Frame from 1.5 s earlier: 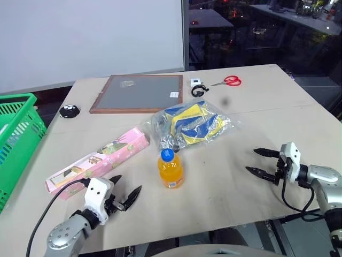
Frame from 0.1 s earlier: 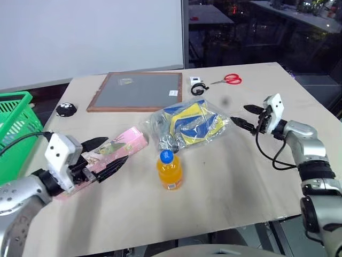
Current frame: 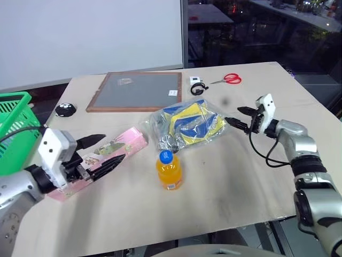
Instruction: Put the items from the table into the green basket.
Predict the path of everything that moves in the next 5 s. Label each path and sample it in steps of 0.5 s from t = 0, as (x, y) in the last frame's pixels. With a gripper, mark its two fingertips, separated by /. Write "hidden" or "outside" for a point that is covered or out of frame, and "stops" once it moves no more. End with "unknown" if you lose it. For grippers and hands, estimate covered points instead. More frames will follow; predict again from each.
clear plastic bag with blue and yellow item: (188, 123) (206, 122) (224, 120) (253, 121) (287, 130) (281, 127) (306, 142) (313, 149) (313, 149) (313, 149) (308, 147)
long pink box: (96, 163) (97, 163) (98, 163) (90, 169) (66, 187) (59, 195) (90, 168) (100, 160) (101, 160) (103, 155) (56, 84)
orange juice bottle with blue cap: (169, 171) (170, 171) (171, 171) (165, 173) (149, 179) (144, 181) (165, 172) (172, 169) (173, 169) (172, 167) (169, 170)
left gripper: (106, 135)/(126, 154) (115, 121)/(134, 140) (123, 107)/(142, 126) (141, 94)/(157, 114) (162, 96)/(171, 117) (139, 105)/(150, 126) (103, 131)/(120, 150) (82, 147)/(99, 165) (85, 155)/(101, 172) (93, 153)/(102, 162) (44, 90)/(52, 97)
right gripper: (237, 108)/(224, 118) (251, 106)/(243, 113) (265, 104)/(262, 107) (296, 112)/(296, 114) (340, 134)/(340, 138) (313, 104)/(306, 107) (254, 105)/(244, 120) (241, 115)/(244, 142) (240, 113)/(242, 139) (240, 110)/(242, 137) (240, 102)/(241, 131)

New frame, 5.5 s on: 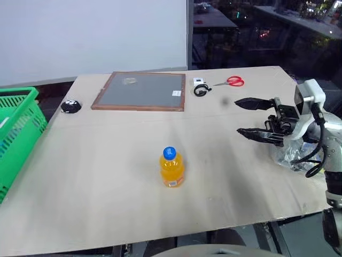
clear plastic bag with blue and yellow item: (311, 150) (314, 153) (313, 153) (306, 148) (304, 145) (305, 145) (305, 145) (305, 145) (310, 147) (312, 149) (314, 152)
long pink box: hidden (1, 94) (1, 97) (1, 112) hidden hidden hidden hidden (0, 114) (1, 112) (2, 110)
orange juice bottle with blue cap: (172, 168) (174, 168) (174, 167) (169, 169) (166, 170) (167, 170) (167, 169) (164, 165) (85, 67) hidden hidden
left gripper: outside outside outside outside (129, 141)/(140, 159) (156, 162)/(165, 186) (167, 157)/(177, 180) (167, 159)/(174, 176) (85, 69)/(103, 74) outside outside
right gripper: (234, 102)/(237, 130) (234, 103)/(236, 131) (233, 102)/(235, 130) (236, 104)/(236, 131) (240, 114)/(242, 141) (243, 131)/(248, 159) (242, 140)/(250, 170) (237, 138)/(246, 171) (229, 115)/(235, 146) (228, 113)/(233, 143) (227, 110)/(231, 140)

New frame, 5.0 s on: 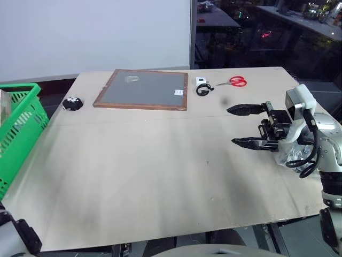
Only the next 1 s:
left gripper: outside (0, 102)/(17, 104) (134, 146)/(152, 157)
right gripper: (227, 110)/(231, 140) (227, 112)/(231, 142) (236, 136)/(227, 154)

